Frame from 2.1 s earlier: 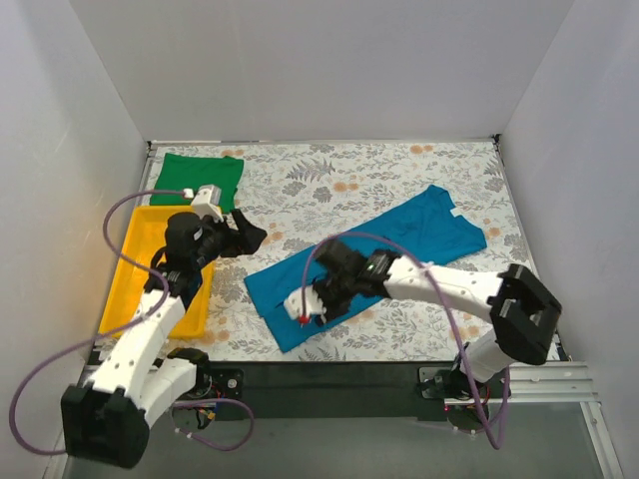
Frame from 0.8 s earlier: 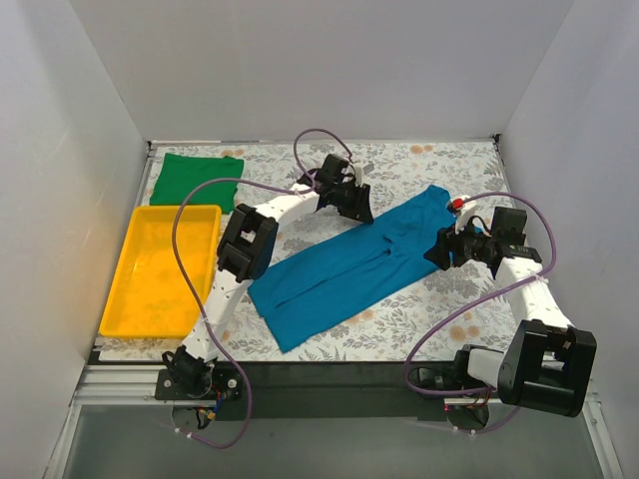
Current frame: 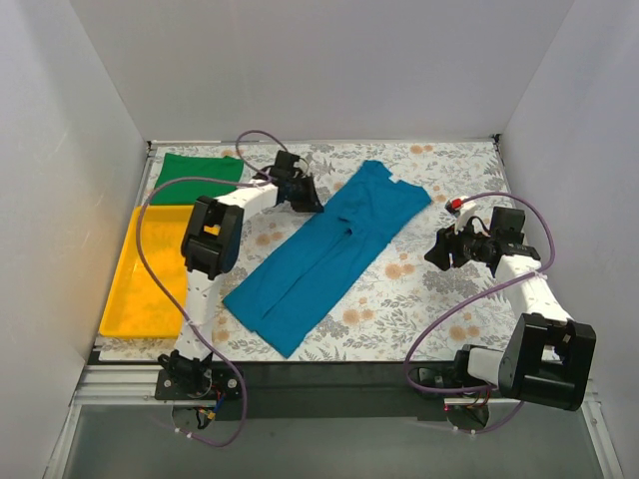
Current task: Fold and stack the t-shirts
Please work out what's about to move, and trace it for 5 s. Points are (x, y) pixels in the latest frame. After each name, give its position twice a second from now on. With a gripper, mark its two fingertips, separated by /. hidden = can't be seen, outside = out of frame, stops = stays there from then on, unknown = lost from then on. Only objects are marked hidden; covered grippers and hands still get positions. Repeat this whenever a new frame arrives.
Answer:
blue t-shirt: (326, 255) (312, 254) (312, 253) (312, 253) (321, 259) (332, 264) stops
robot's left gripper: (327, 209)/(327, 209) (288, 205)/(301, 189) (226, 227)/(243, 210) (220, 243)/(236, 224) (220, 242)/(236, 224) (272, 248)/(286, 229) (293, 242)/(304, 226) (280, 247)/(298, 237) (279, 273)/(299, 283) (286, 313)/(297, 332) (299, 346)/(305, 363)
robot's right gripper: (425, 256)/(438, 247) (404, 264)/(414, 252) (342, 330)/(321, 302) (315, 321)/(307, 312) (331, 328)/(331, 328) (388, 331)/(379, 314) (399, 287)/(410, 255) (377, 303)/(378, 269) (379, 335)/(368, 300) (378, 332)/(370, 297) (380, 328)/(373, 294)

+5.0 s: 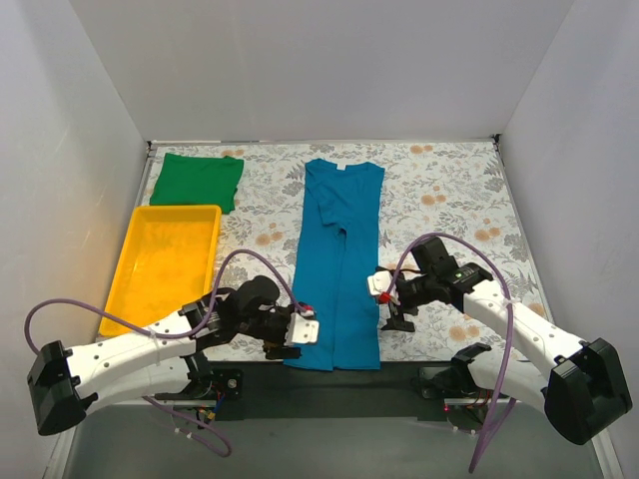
blue t-shirt: (336, 264) (336, 264) (336, 264) (336, 264) (337, 264) (340, 258) (350, 245) stops
robot's left gripper: (299, 344)/(304, 362) (297, 317)/(314, 336) (289, 231)/(304, 214) (297, 206)/(302, 192) (307, 189)/(310, 181) (311, 181)/(311, 181) (304, 170)/(305, 164) (305, 208)/(321, 204) (327, 328)/(333, 348) (323, 342)/(330, 357) (324, 336)/(330, 349)
robot's right gripper: (380, 329)/(373, 294) (382, 307)/(384, 275) (389, 235)/(408, 225) (375, 204)/(389, 209) (376, 196)/(378, 198) (375, 187)/(375, 187) (375, 167)/(382, 171) (382, 201)/(393, 188) (394, 317)/(388, 285) (398, 325)/(392, 293) (398, 326)/(392, 295)

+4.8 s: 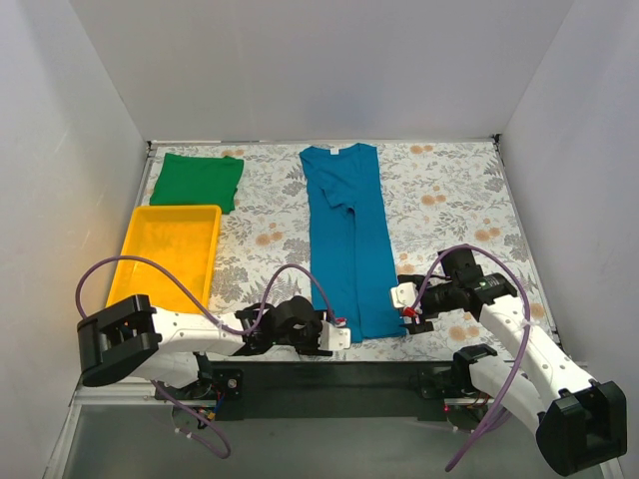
blue t-shirt: (350, 245) (350, 245) (350, 245) (350, 245) (350, 245) (350, 245) (348, 225) (347, 215) (345, 210) stops
robot's left gripper: (323, 338)/(329, 351) (325, 337)/(330, 348) (327, 338)/(330, 345) (327, 339)/(329, 344) (328, 342)/(329, 343) (325, 344)/(325, 344) (325, 304)/(325, 304) (331, 255)/(331, 255) (330, 232)/(330, 232) (330, 220)/(330, 220) (328, 219)/(328, 219)
robot's right gripper: (398, 325)/(392, 293) (397, 328)/(390, 297) (394, 343)/(383, 317) (392, 337)/(385, 319) (389, 329)/(388, 326) (386, 324)/(386, 324) (382, 282)/(382, 282) (377, 244)/(377, 244) (372, 220)/(372, 220) (372, 207)/(372, 207) (371, 204)/(371, 204)

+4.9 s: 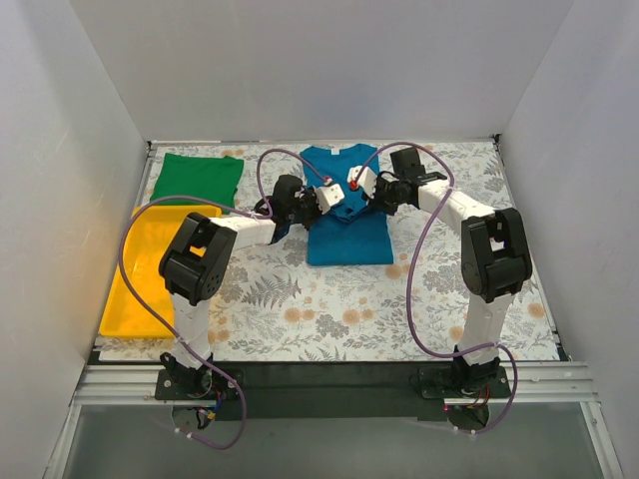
blue t-shirt: (345, 207) (345, 206) (345, 206) (345, 206) (345, 206) (345, 205) (342, 222) (332, 271) (323, 289) (318, 284) (316, 276)
robot's left gripper: (328, 219)/(328, 219) (324, 215)/(328, 217) (304, 195)/(326, 203) (307, 266)/(317, 286) (314, 263)/(323, 279) (314, 259)/(320, 268) (317, 275)/(317, 275) (330, 353)/(330, 353) (321, 362)/(321, 362) (310, 334)/(310, 334) (292, 296)/(292, 296)
robot's right gripper: (372, 206)/(372, 206) (370, 203)/(372, 198) (378, 203)/(388, 185) (382, 265)/(379, 242) (382, 264)/(380, 241) (380, 262)/(378, 244) (381, 259)/(381, 259) (400, 310)/(400, 310) (378, 293)/(378, 293) (342, 252)/(342, 252) (326, 234)/(326, 234)

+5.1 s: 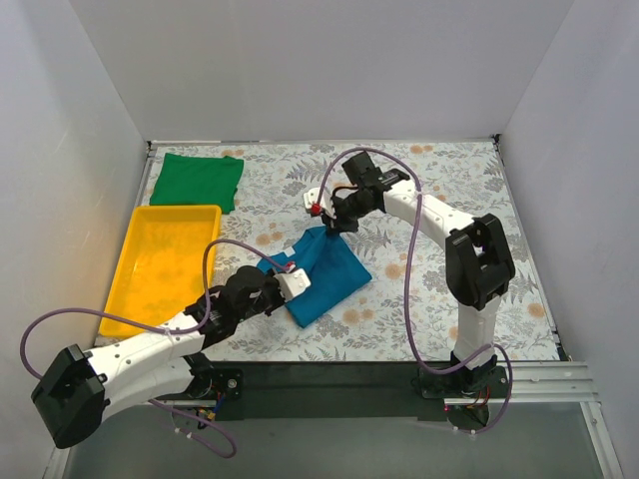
blue t-shirt: (316, 275) (314, 273) (312, 272) (308, 270) (305, 268) (305, 268) (305, 268) (305, 268) (305, 268) (305, 268) (318, 266)
robot's left gripper: (292, 296)/(292, 296) (292, 293)/(292, 293) (291, 294)/(291, 294) (263, 280)/(287, 285) (243, 238)/(265, 225) (268, 276)/(278, 260) (261, 281)/(265, 263) (258, 274)/(260, 262) (248, 276)/(250, 260) (260, 292)/(260, 268) (282, 304)/(281, 279)
robot's right gripper: (325, 233)/(325, 233) (320, 231)/(320, 231) (314, 231)/(314, 230) (304, 227)/(305, 221) (309, 220)/(319, 202) (329, 248)/(339, 234) (329, 248)/(339, 234) (330, 248)/(339, 235) (334, 249)/(344, 236) (335, 253)/(344, 241) (342, 258)/(342, 258)

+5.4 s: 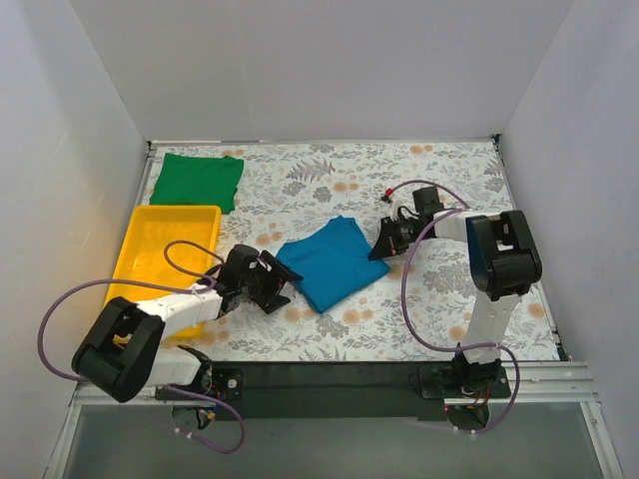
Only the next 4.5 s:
blue t-shirt: (332, 263) (346, 257) (351, 252) (355, 248) (343, 244) (309, 227) (280, 196) (256, 178) (243, 172) (233, 170)
robot's left gripper: (294, 295)/(293, 270) (307, 266)/(311, 240) (318, 248)/(323, 228) (325, 237)/(327, 232) (321, 231)/(321, 231) (294, 207)/(294, 206) (263, 173)/(264, 173) (248, 157)/(249, 157) (240, 150)/(240, 150) (233, 148)/(234, 148)
robot's right gripper: (370, 257)/(370, 257) (385, 253)/(385, 253) (385, 253)/(385, 253) (386, 254)/(386, 254) (385, 254)/(392, 252) (394, 247)/(404, 244) stops

